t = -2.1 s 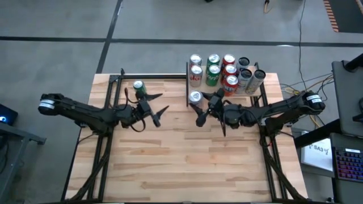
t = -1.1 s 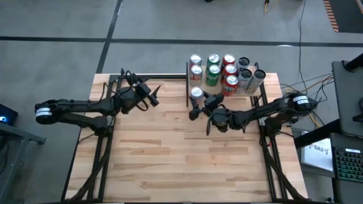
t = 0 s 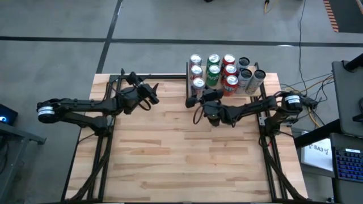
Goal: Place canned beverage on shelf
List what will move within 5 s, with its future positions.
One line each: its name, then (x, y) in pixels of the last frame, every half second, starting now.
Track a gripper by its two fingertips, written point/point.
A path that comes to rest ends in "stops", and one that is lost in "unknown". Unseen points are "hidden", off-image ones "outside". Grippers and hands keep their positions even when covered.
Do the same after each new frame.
robot's left gripper: (151, 75)/(158, 83) (151, 74)/(158, 82) (151, 74)/(158, 82) (151, 74)/(158, 82) (151, 74)/(158, 82) (151, 74)/(158, 82) (151, 74)/(158, 82) (151, 74)/(158, 82) (151, 74)/(158, 82) (151, 74)/(158, 82) (168, 93)/(170, 103)
robot's right gripper: (192, 86)/(203, 83) (193, 83)/(203, 81) (191, 83)/(203, 80) (191, 82)/(203, 78) (191, 80)/(204, 77) (192, 79)/(204, 75) (192, 77)/(204, 73) (191, 76)/(203, 73) (192, 75)/(204, 72) (193, 73)/(206, 69) (189, 79)/(199, 72)

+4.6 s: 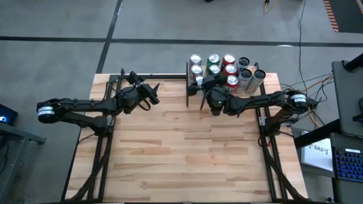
robot's left gripper: (152, 75)/(159, 83) (169, 93)/(170, 103) (170, 91)/(172, 99) (181, 91)/(181, 91) (191, 86)/(191, 86) (192, 81)/(192, 81) (196, 77)/(196, 77) stops
robot's right gripper: (194, 72)/(207, 68) (190, 82)/(198, 76) (204, 91)/(204, 91) (209, 87)/(209, 86) (210, 76)/(210, 76) (211, 80)/(211, 80) (211, 80)/(211, 80) (210, 80)/(210, 80) (206, 82)/(206, 82) (205, 81)/(205, 81) (206, 79)/(206, 79)

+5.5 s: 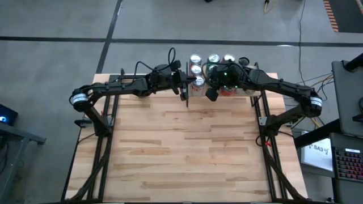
robot's left gripper: (196, 79)/(196, 79) (196, 78)/(196, 78) (193, 77)/(193, 77) (179, 83)/(179, 83) (146, 85)/(146, 85) (141, 92)/(141, 92) (135, 88)/(135, 88) (135, 86)/(136, 89) (138, 77)/(139, 90) stops
robot's right gripper: (205, 81)/(205, 81) (205, 78)/(205, 78) (208, 77)/(208, 77) (208, 85)/(208, 85) (209, 103)/(209, 103) (208, 114)/(208, 114) stops

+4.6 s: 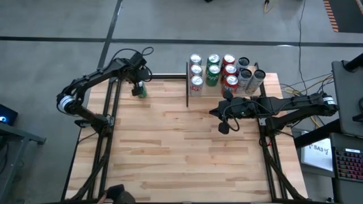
green Sprite can: (140, 90) (140, 90) (140, 90) (150, 100) (162, 110) (173, 115) (184, 120) (187, 121) (188, 120) (189, 119) (197, 117)
robot's left gripper: (138, 77)/(140, 90) (139, 81)/(141, 93) (140, 83)/(142, 91) (145, 91)/(148, 99) (160, 103)/(163, 112) (170, 109)/(174, 117) (181, 112)/(184, 122) (183, 112)/(186, 122) (184, 112)/(187, 122) (185, 111)/(188, 122) (186, 107)/(188, 121)
robot's right gripper: (209, 112)/(209, 112) (209, 112)/(209, 112) (209, 112)/(209, 112) (212, 113)/(212, 113) (219, 114)/(220, 114) (218, 116)/(218, 116) (207, 119)/(207, 119) (199, 127)/(200, 117) (191, 129)/(192, 115) (187, 127)/(189, 115) (195, 125)/(196, 114)

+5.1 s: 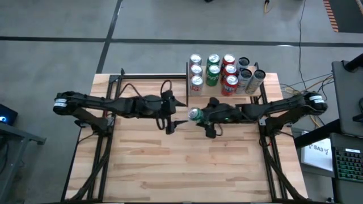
robot's left gripper: (186, 106)/(187, 121) (184, 106)/(185, 120) (192, 108)/(193, 122) (195, 110)/(196, 124) (201, 110)/(202, 125) (200, 112)/(201, 128) (201, 111)/(202, 125) (200, 112)/(201, 125) (194, 114)/(194, 126) (194, 111)/(195, 123) (193, 105)/(196, 117)
robot's right gripper: (196, 124)/(197, 113) (195, 122)/(196, 111) (194, 123)/(195, 111) (194, 123)/(194, 111) (194, 123)/(194, 111) (194, 124)/(195, 112) (194, 122)/(195, 110) (195, 124)/(196, 109) (201, 119)/(203, 104) (198, 120)/(199, 106) (194, 118)/(196, 104)

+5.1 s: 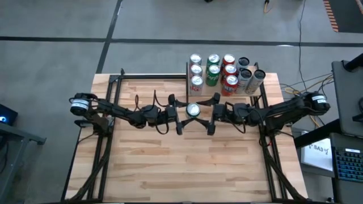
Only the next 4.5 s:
green Sprite can: (193, 112) (193, 112) (193, 111) (194, 109) (194, 109) (200, 104) (210, 99) (211, 97) (211, 95) (214, 92)
robot's left gripper: (193, 105)/(196, 117) (194, 105)/(196, 117) (194, 105)/(197, 117) (194, 105)/(197, 117) (195, 105)/(198, 117) (194, 103)/(198, 119) (188, 96)/(193, 112) (187, 97)/(193, 113) (192, 103)/(196, 116) (201, 109)/(203, 116)
robot's right gripper: (193, 117)/(196, 103) (190, 115)/(193, 101) (188, 111)/(192, 100) (188, 110)/(192, 99) (188, 111)/(192, 99) (192, 108)/(196, 97) (206, 97)/(211, 87) (205, 95)/(212, 87) (205, 91)/(214, 85) (207, 89)/(216, 84)

